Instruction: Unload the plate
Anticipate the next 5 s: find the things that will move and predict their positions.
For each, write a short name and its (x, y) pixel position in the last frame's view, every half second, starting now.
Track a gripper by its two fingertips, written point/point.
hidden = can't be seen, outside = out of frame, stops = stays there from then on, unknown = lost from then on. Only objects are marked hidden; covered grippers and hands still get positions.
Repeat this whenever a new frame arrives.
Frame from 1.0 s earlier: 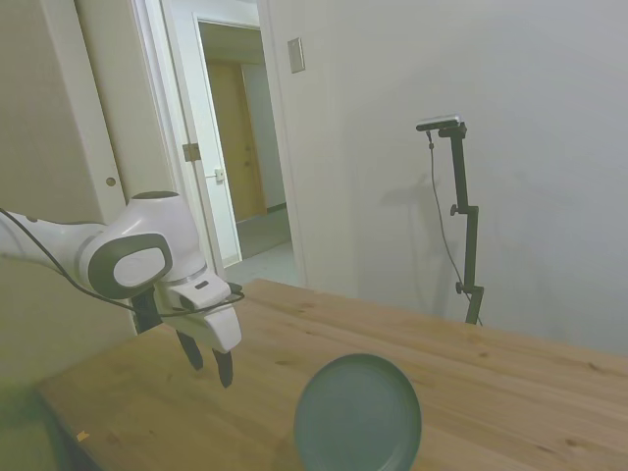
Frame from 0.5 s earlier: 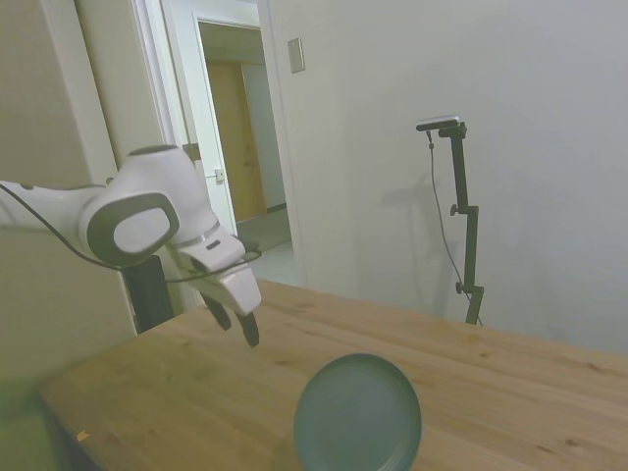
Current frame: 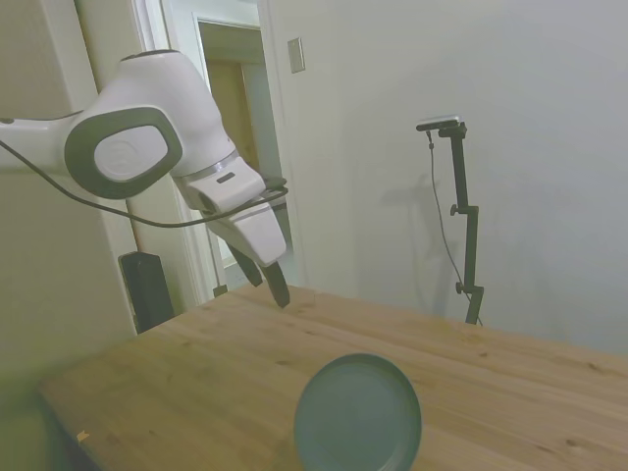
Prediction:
teal plate: (358, 423) (358, 423) (358, 423) (358, 423) (358, 423) (358, 423) (358, 423) (356, 422) (366, 415) (374, 372) (419, 332)
gripper: (289, 303)/(264, 283) (338, 317)/(313, 291) (369, 350)/(337, 313) (367, 374)/(335, 331) (366, 369)/(334, 332) (354, 375)/(323, 339) (348, 378)/(322, 347) (340, 369)/(330, 356) (335, 360)/(335, 359) (339, 325)/(339, 325) (381, 266)/(380, 266)

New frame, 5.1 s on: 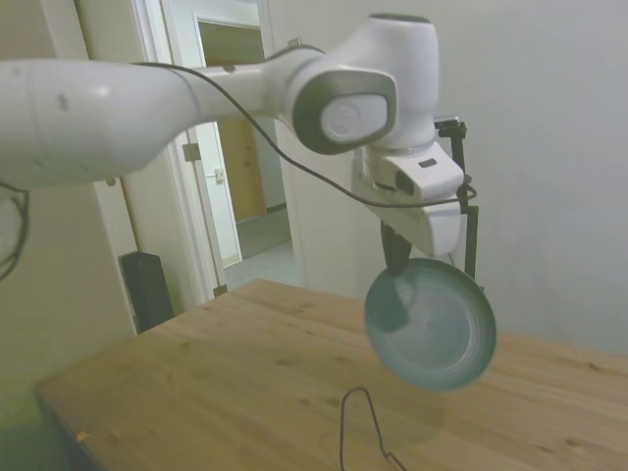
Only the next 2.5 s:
teal plate: (430, 325) (468, 340) (498, 349) (489, 399) (480, 444) (502, 454)
gripper: (396, 272)/(396, 272) (443, 299)/(443, 299) (462, 304)/(462, 304) (456, 351)/(456, 351) (450, 395)/(450, 395) (478, 397)/(478, 397)

